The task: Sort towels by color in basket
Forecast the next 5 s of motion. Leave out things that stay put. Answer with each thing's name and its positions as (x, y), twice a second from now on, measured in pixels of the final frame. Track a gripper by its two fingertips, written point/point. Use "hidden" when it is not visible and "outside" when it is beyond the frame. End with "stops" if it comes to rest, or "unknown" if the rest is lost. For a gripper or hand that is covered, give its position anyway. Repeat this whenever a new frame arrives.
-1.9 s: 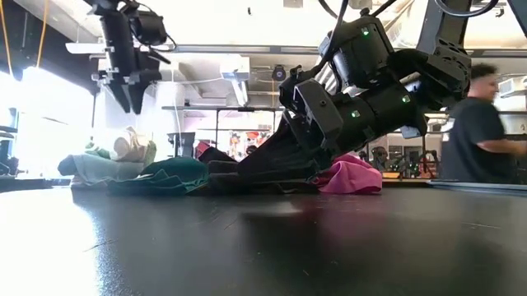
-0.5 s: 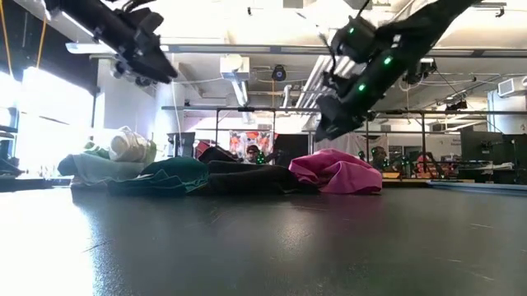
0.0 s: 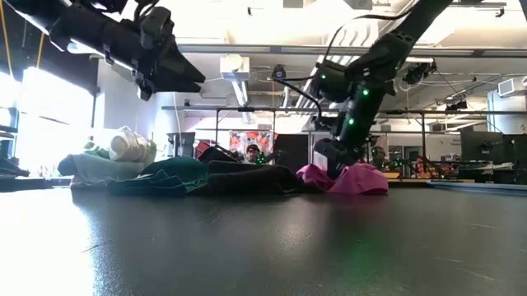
pink towel: (343, 178) (345, 161) (392, 82) (463, 19) hidden (513, 15) (515, 81) (517, 153) (516, 167) (514, 180) (513, 183)
left gripper: (200, 91)/(205, 80) (202, 101)/(206, 89) (203, 112)/(207, 101) (204, 119)/(207, 107) (206, 115)/(210, 103) (208, 111)/(213, 98) (209, 109)/(214, 97) (209, 108)/(214, 96) stops
right gripper: (331, 178)/(339, 176) (347, 131)/(353, 129) outside outside outside outside outside outside outside outside outside

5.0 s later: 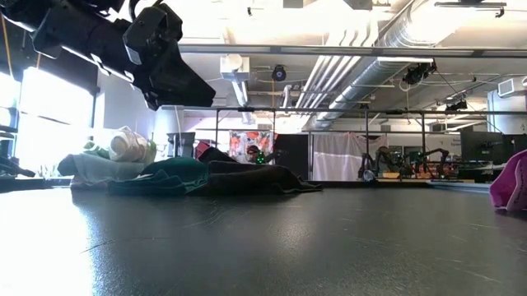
pink towel: (513, 183) (513, 183) (515, 201) (511, 111) hidden hidden (521, 13) hidden hidden hidden hidden

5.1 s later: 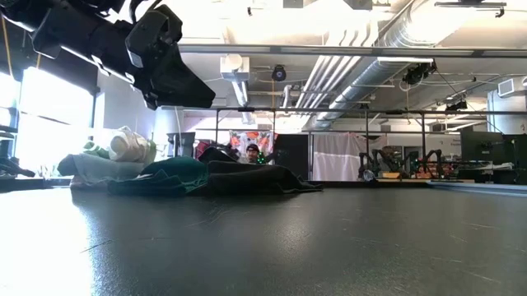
black towel: (251, 178) (251, 178) (251, 178) (251, 178) (251, 178) (251, 178) (251, 178) (252, 179) (266, 172) (310, 133) (478, 7)
left gripper: (211, 107)/(216, 95) (211, 107)/(216, 94) (211, 106)/(216, 94) (211, 106)/(216, 94) (211, 106)/(216, 94) (209, 108)/(215, 97) (200, 119)/(207, 111) (178, 132)/(185, 126) (172, 132)/(180, 125) (169, 132)/(177, 127) (174, 127)/(182, 122)
right gripper: outside outside outside (485, 22)/(492, 8) (409, 83)/(405, 49) (316, 123)/(315, 108) (263, 147)/(271, 134) (256, 158)/(271, 155) (272, 173)/(282, 171) (306, 86)/(315, 87) outside

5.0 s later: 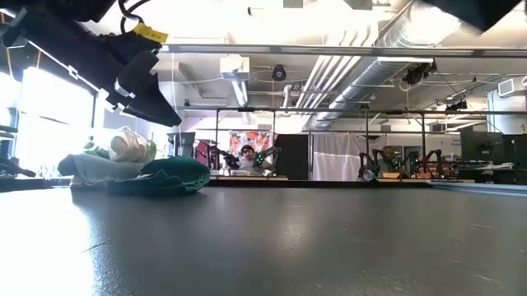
black towel: (478, 7) hidden hidden hidden hidden hidden hidden (512, 113) (512, 113) (512, 113) (511, 105)
clear plastic basket: hidden hidden hidden hidden (516, 138) (516, 138) (512, 139) (506, 141) stops

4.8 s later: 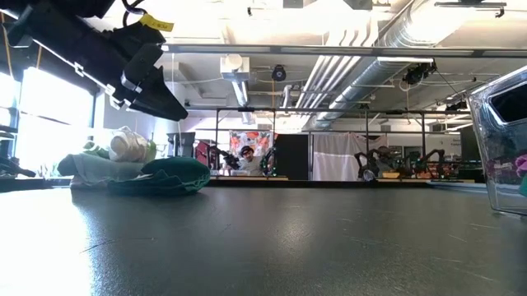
black towel: (512, 113) (509, 92) (512, 111) (511, 111) (510, 111) (509, 111) (509, 111) (509, 111) (509, 111) (508, 111) (500, 111)
dark teal towel: (161, 177) (161, 177) (161, 177) (161, 177) (161, 177) (161, 177) (161, 177) (181, 177) (259, 161) (289, 159) (282, 177)
clear plastic basket: (505, 141) (505, 141) (505, 141) (504, 141) (503, 141) (501, 141) (501, 141) (501, 141) (501, 141) (501, 139) (496, 131)
left gripper: (180, 121)/(189, 115) (180, 121)/(189, 115) (180, 121)/(189, 115) (182, 123)/(190, 118) (184, 126)/(191, 121) (186, 128)/(192, 124) (160, 181)/(170, 176) (181, 187)/(186, 184) (233, 102)/(237, 97) (256, 77)/(259, 71) (250, 69)/(254, 63)
right gripper: outside outside outside outside outside (319, 52)/(329, 12) (316, 89)/(330, 41) (329, 86)/(342, 49) (305, 94)/(308, 74) (300, 154)/(299, 139) (298, 188)/(299, 176)

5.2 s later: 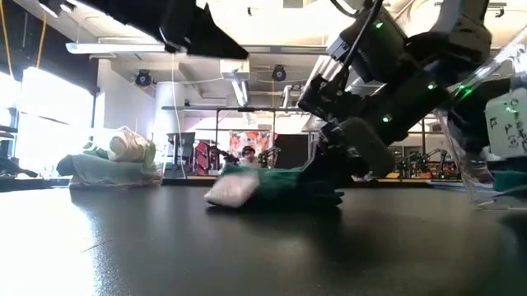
pink towel: hidden (511, 162) (511, 162) (509, 160) (507, 159) (505, 163) (504, 165) (504, 165) (504, 165) (503, 165) (497, 164)
black towel: (496, 111) (502, 117) (503, 117) (507, 116) (509, 117) (506, 121) (504, 123) (504, 123) (504, 123) (503, 123) (497, 123)
dark teal towel: (278, 187) (305, 37) (476, 37) hidden hidden hidden hidden hidden hidden hidden hidden
clear plastic basket: (493, 126) (495, 141) (495, 141) (495, 141) (494, 141) stops
left gripper: (245, 59)/(249, 54) (204, 40)/(209, 33) (202, 73)/(207, 67) (206, 82)/(211, 76) stops

